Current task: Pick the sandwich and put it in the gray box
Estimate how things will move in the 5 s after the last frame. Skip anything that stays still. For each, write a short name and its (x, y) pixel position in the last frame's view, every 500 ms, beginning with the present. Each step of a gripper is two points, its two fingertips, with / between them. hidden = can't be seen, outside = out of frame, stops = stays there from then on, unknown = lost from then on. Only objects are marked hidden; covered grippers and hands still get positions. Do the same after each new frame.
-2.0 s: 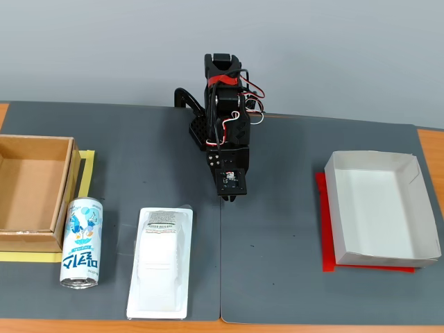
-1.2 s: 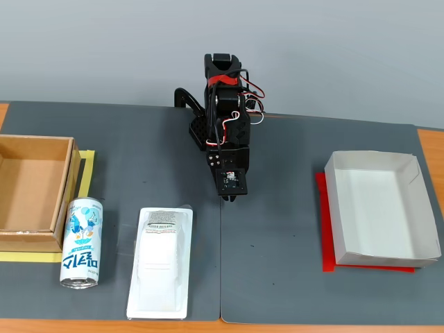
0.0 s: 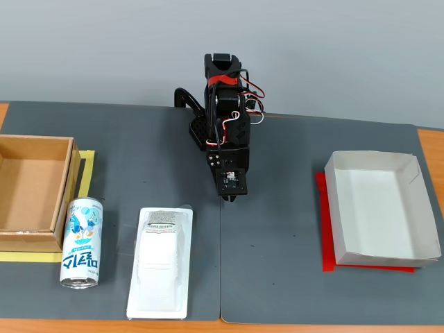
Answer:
gripper: (227, 201)/(227, 201) (227, 200)/(227, 200) (230, 195)/(230, 195) (221, 208)/(221, 208) (182, 206)/(182, 206) (165, 220)/(165, 220) (164, 228)/(140, 224) (180, 235)/(143, 234) (187, 245)/(152, 247) (186, 250)/(152, 252) (179, 249)/(145, 250)

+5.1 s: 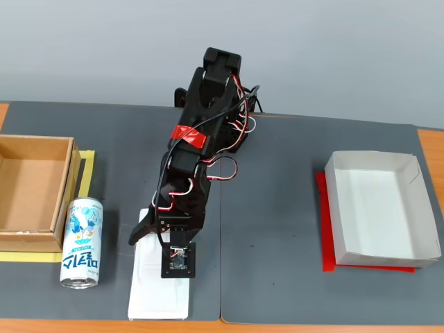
white packaged sandwich: (161, 264) (162, 264) (161, 263) (169, 264) (210, 268) (304, 226) (398, 183) (408, 199) (407, 214) (407, 214) (393, 223)
gripper: (178, 249)/(145, 250) (175, 247)/(144, 247) (173, 245)/(165, 245) (171, 242)/(163, 242) (214, 238)/(206, 239) (309, 208)/(302, 211) (386, 160)/(382, 165) (412, 176)/(410, 181) (413, 195)/(411, 201) (412, 195)/(410, 201) (414, 191)/(410, 205)

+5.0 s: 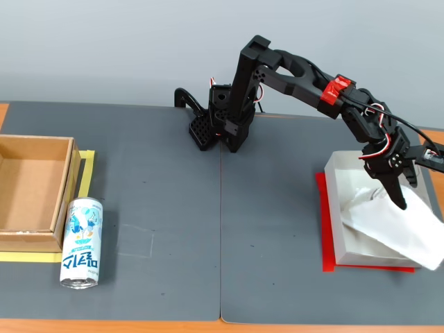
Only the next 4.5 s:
gripper: (414, 191)/(410, 205) (412, 195)/(411, 195) (374, 207)/(374, 207) (283, 207)/(283, 207) (239, 194)/(239, 194) (223, 199)/(223, 199) stops

